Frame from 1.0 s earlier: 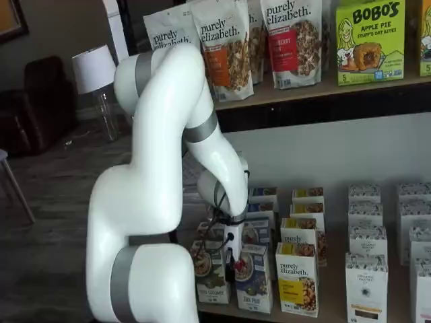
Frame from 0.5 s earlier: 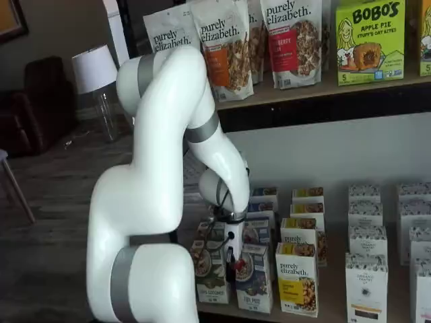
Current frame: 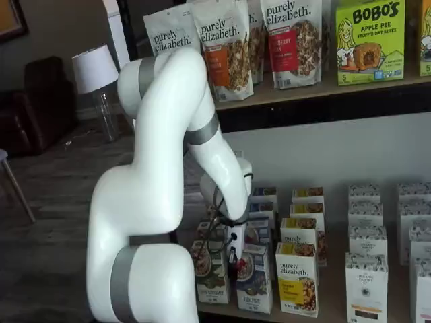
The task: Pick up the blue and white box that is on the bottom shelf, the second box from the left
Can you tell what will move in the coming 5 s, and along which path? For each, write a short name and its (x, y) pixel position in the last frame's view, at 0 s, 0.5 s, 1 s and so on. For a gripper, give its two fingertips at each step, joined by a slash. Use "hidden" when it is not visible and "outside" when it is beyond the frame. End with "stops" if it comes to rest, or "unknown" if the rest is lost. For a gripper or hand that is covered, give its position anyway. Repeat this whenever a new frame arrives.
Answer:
gripper: (233, 275)/(238, 252) (234, 269)/(239, 246) (236, 264)/(241, 241) (238, 262)/(243, 239) (241, 259)/(246, 236) (246, 261)/(250, 240) (247, 266)/(251, 245) (247, 266)/(251, 247) (247, 265)/(250, 250) (247, 265)/(249, 253) (247, 265)/(250, 254)

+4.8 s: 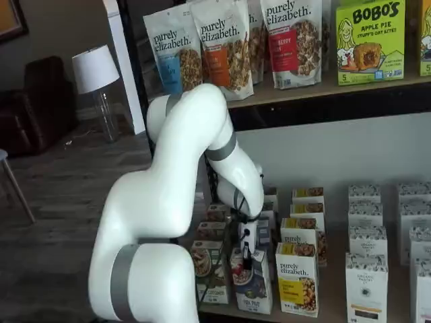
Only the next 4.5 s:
blue and white Flax Plus box: (252, 281) (251, 283) (249, 287) (245, 294) (242, 297) (239, 294) (237, 287) (234, 279) (227, 265) (222, 252)
gripper: (248, 264)/(250, 254) (246, 266)/(248, 255) (243, 271)/(246, 259) (240, 278)/(242, 266) (237, 283)/(240, 270) (234, 278)/(237, 265) (230, 270)/(234, 257) (225, 260)/(229, 247) (219, 242)/(223, 230) (214, 218)/(218, 207)

